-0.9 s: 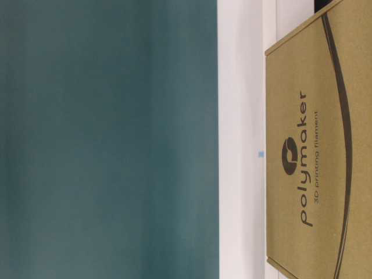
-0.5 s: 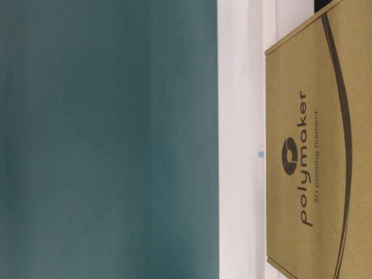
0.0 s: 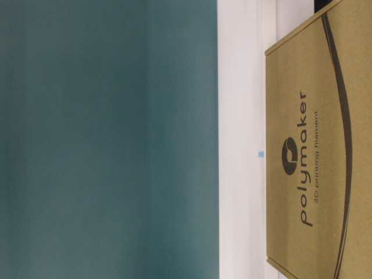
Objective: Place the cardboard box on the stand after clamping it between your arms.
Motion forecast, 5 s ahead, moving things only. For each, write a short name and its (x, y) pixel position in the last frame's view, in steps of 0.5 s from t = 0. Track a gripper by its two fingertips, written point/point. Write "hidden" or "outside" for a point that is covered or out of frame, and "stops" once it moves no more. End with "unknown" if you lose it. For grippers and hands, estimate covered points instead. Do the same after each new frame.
brown Polymaker cardboard box: (340, 156) (340, 156) (340, 157) (334, 158) (290, 157) (225, 157) (216, 156) (225, 160) (224, 158) (221, 154) (223, 154)
left gripper: outside outside outside outside outside outside (224, 259)/(228, 265) (223, 257)/(227, 264) (224, 251)/(227, 256) (223, 248)/(227, 252) (196, 250)/(199, 254)
right gripper: outside outside (350, 29)/(357, 22) (344, 32)/(350, 25) (285, 32)/(292, 25) (216, 34)/(222, 27) (214, 48)/(220, 41) (232, 61)/(238, 52) (233, 64)/(238, 56) (228, 63)/(233, 58) (208, 58)/(212, 52)

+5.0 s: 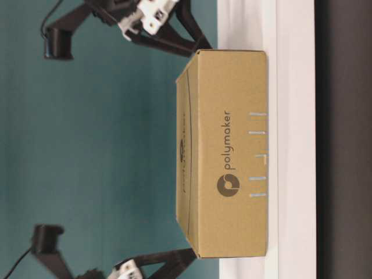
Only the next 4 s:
right gripper: (208, 58)/(212, 52) (161, 20)/(168, 15) outside outside outside outside outside outside outside

